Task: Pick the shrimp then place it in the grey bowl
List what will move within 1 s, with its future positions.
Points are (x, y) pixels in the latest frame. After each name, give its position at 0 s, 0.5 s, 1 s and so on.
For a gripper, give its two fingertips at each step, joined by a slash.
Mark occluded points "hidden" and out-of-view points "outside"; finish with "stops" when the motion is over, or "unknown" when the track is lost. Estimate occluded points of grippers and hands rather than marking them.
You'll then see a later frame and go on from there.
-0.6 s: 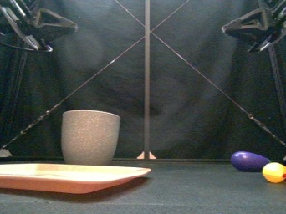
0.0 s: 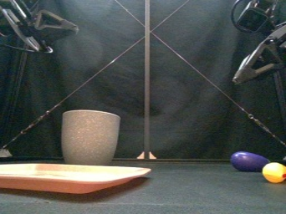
right gripper: (234, 80)/(237, 83) (243, 94)/(239, 93) (266, 123)/(245, 130)

